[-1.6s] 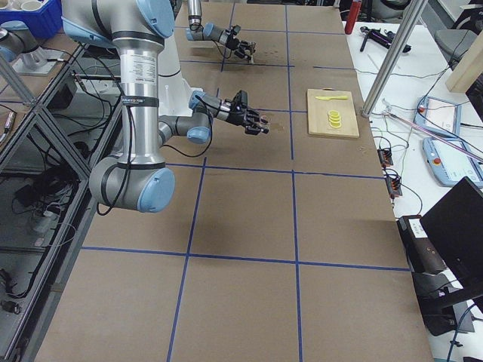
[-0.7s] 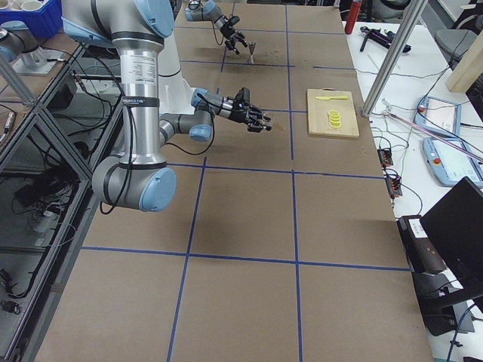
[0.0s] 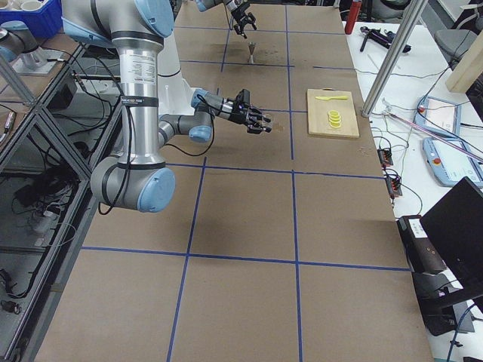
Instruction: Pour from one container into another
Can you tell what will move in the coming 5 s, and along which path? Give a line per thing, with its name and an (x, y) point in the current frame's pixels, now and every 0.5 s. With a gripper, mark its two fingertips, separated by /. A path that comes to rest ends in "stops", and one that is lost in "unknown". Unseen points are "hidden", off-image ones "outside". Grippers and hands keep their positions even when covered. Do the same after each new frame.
small clear glass cup: (267, 121) (263, 137) (258, 152) (255, 162) (253, 164) (250, 167) stops
robot's left gripper: (255, 35)/(246, 43) (271, 28)/(262, 37) (275, 26)/(268, 31) (271, 23)/(266, 27) stops
robot's right gripper: (271, 124)/(271, 132) (269, 141)/(269, 150) (265, 158)/(265, 166) (258, 162)/(258, 170) (255, 165)/(255, 173) (254, 167)/(254, 175) (253, 167)/(254, 175) stops

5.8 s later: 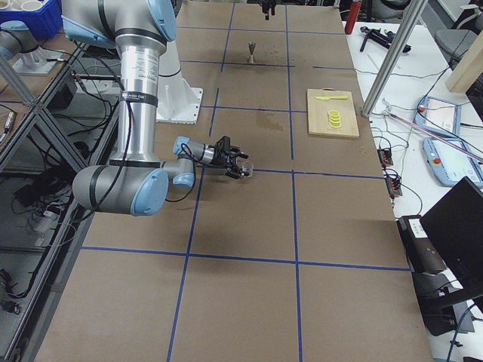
robot's left gripper: (271, 21)/(266, 25) (271, 22)/(265, 26) (270, 22)/(266, 26) (267, 22)/(264, 26) (267, 21)/(264, 25) (273, 9)/(269, 15) (275, 1)/(272, 9) stops
robot's right gripper: (248, 159)/(249, 175) (238, 159)/(239, 175) (233, 167)/(234, 185) (241, 189)/(244, 209) (257, 213)/(262, 235) (262, 221)/(267, 246) (260, 221)/(264, 246) (261, 216)/(265, 241) (262, 208)/(263, 233) (262, 204)/(262, 229) (259, 205)/(260, 229)

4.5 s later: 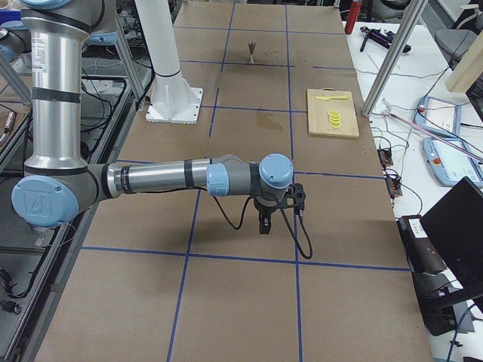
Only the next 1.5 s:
robot's right gripper: (262, 204)/(262, 229) (259, 205)/(260, 230) (256, 211)/(257, 235) (255, 211)/(256, 235)

